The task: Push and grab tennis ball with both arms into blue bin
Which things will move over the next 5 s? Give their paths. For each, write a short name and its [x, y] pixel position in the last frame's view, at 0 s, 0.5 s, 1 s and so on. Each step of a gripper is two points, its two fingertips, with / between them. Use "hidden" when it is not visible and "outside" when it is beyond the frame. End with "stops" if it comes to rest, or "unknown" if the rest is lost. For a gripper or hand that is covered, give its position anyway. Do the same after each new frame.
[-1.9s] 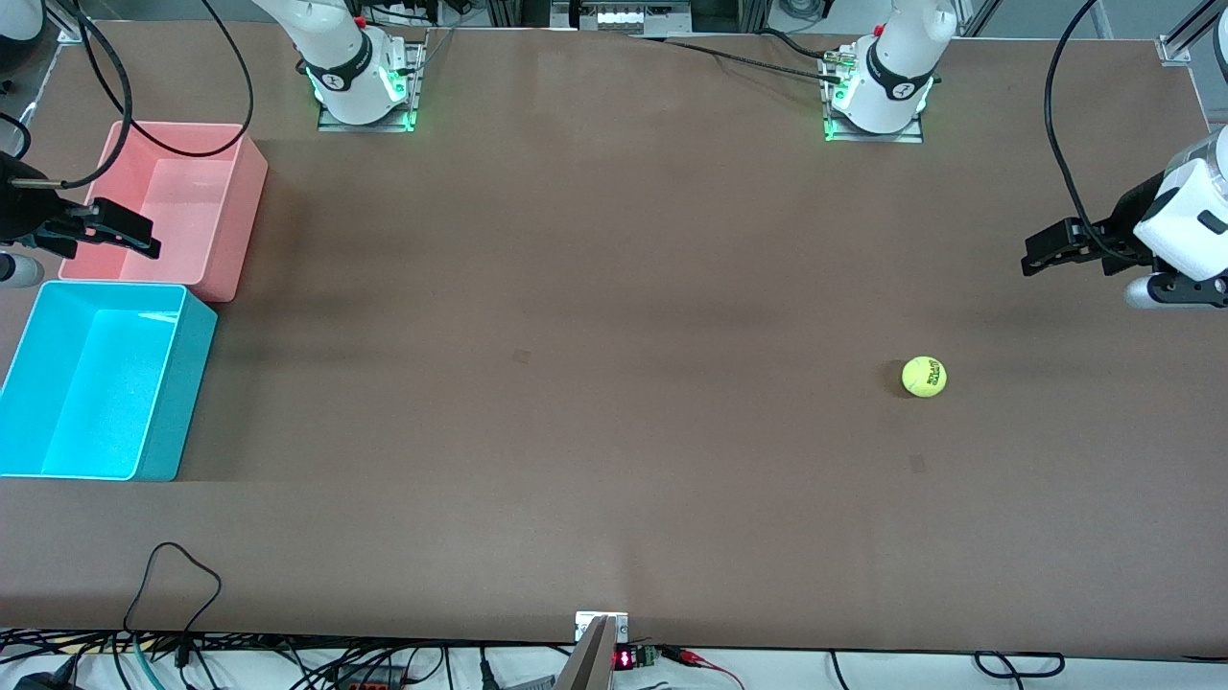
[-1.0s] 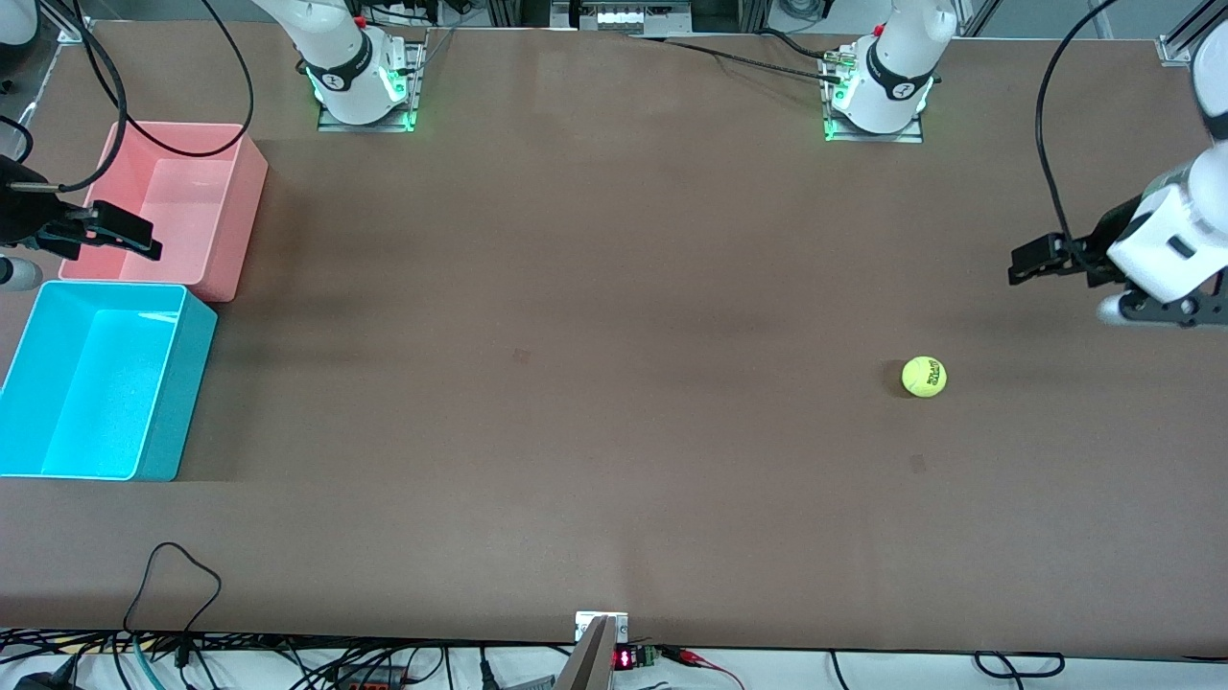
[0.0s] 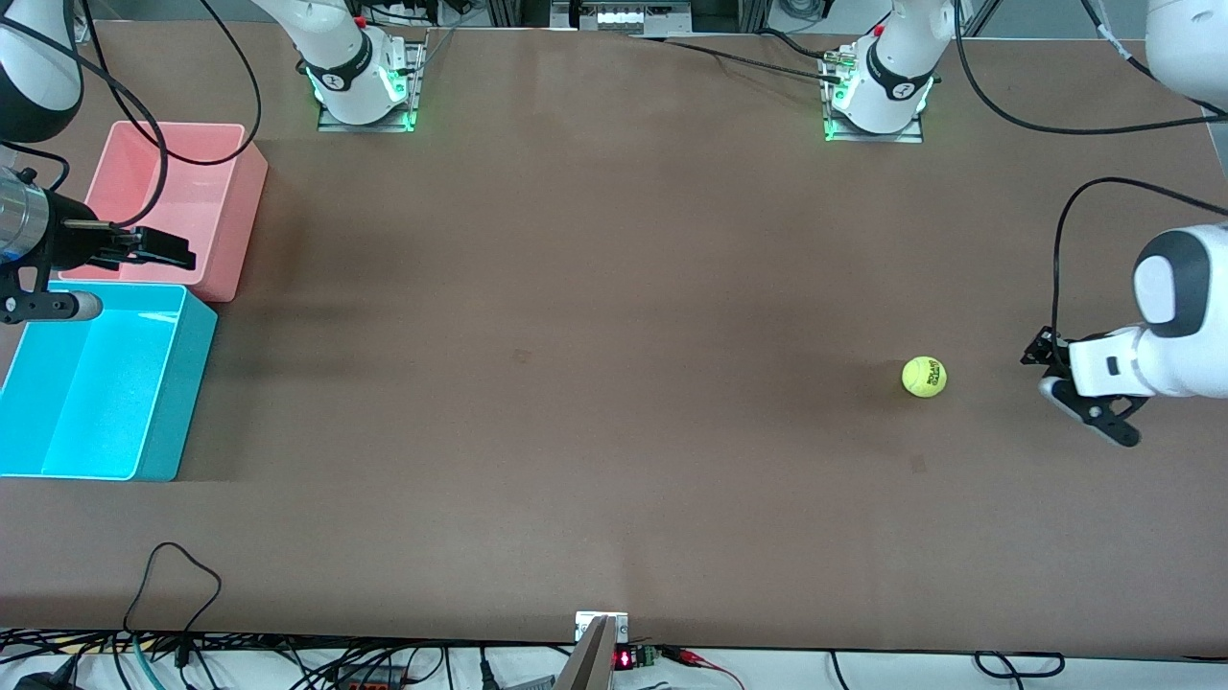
yellow tennis ball: [925, 376] [925, 376] [925, 376] [925, 376] [925, 376] [851, 354] [715, 315] [600, 280] [508, 250] [438, 226] hidden
robot's left gripper: [1024, 358]/[1046, 373] [1010, 383]/[1010, 383] [998, 393]/[998, 393] [1000, 397]/[1000, 398] [1003, 388]/[1003, 388] [892, 392]/[892, 392] [912, 398]/[912, 399] [981, 402]/[981, 402] [996, 399]/[1002, 409] [995, 377]/[1022, 424] [995, 370]/[1027, 425]
robot's right gripper: [121, 263]/[190, 262] [122, 263]/[191, 261] [122, 263]/[192, 262] [157, 279]/[222, 274] [218, 315]/[274, 307] [239, 315]/[292, 307] [241, 315]/[294, 307] [271, 300]/[321, 289] [306, 274]/[353, 261] [345, 249]/[389, 234] [361, 238]/[405, 225]

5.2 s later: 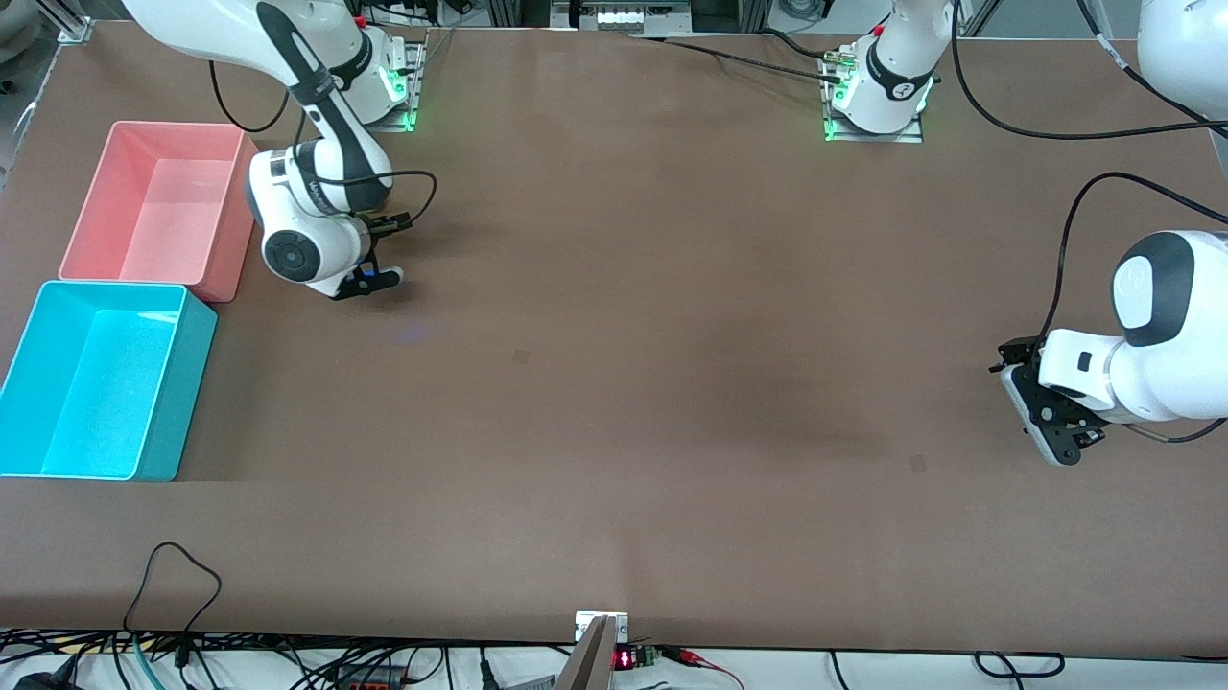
robot's left gripper: [996, 370]/[1027, 425] [1003, 373]/[1047, 426] [991, 361]/[1040, 410] [984, 359]/[1044, 398] [987, 351]/[1050, 386] [1016, 353]/[1088, 386] [1051, 353]/[1129, 384] [1061, 349]/[1140, 378] [1039, 349]/[1118, 365] [1053, 349]/[1131, 359] [1051, 348]/[1129, 357]
robot's right gripper: [354, 233]/[399, 221] [329, 207]/[374, 199] [314, 201]/[360, 195] [276, 203]/[323, 194] [273, 188]/[320, 180] [277, 191]/[323, 183] [283, 192]/[327, 184] [282, 190]/[326, 183] [282, 187]/[326, 181] [287, 184]/[330, 178] [294, 182]/[324, 177]

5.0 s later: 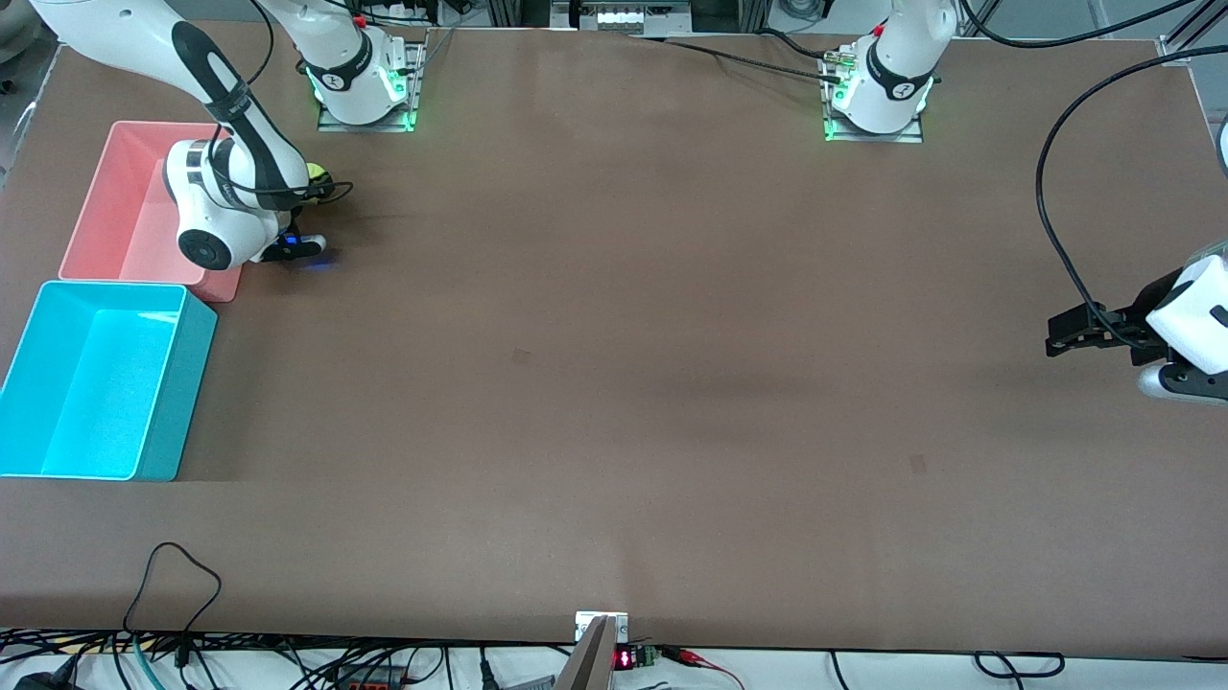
yellow tennis ball: [311, 180] [293, 210] [275, 239] [230, 275] [171, 315] [134, 344] [129, 353] [137, 336] [135, 315] [141, 317] [144, 320]
robot's left gripper: [1051, 349]/[1129, 357] [1050, 348]/[1127, 357] [1040, 340]/[1115, 343] [1027, 320]/[1098, 322] [1017, 301]/[1086, 300] [1018, 301]/[1088, 300] [1036, 283]/[1109, 283] [1030, 259]/[1101, 258] stops
robot's right gripper: [294, 182]/[324, 177] [294, 182]/[323, 178] [269, 231]/[301, 227] [208, 286]/[245, 282] [145, 318]/[188, 311] [105, 353]/[148, 344] [115, 361]/[156, 352] [127, 338]/[164, 331] [122, 316]/[157, 311] [127, 320]/[162, 314] [127, 323]/[165, 317]

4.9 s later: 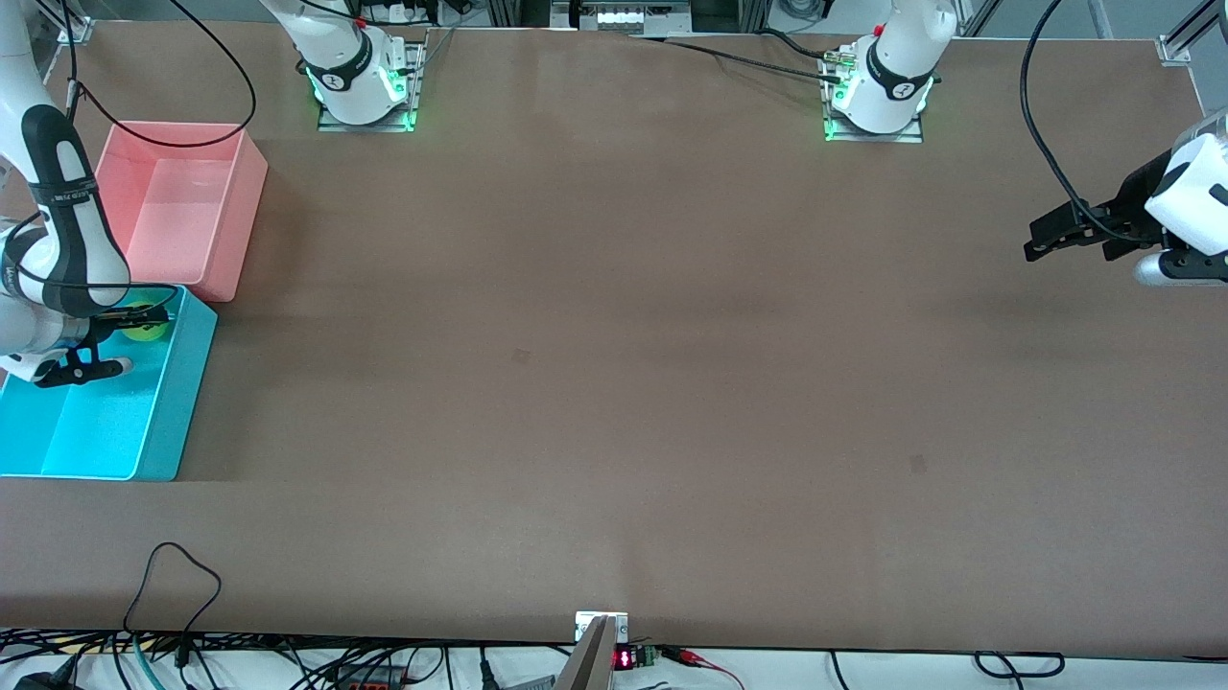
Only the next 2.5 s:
robot's right gripper: [129, 323]/[165, 317] [103, 332]/[156, 324] [57, 350]/[123, 337] [86, 315]/[163, 296] [117, 284]/[196, 268] [114, 273]/[194, 262]

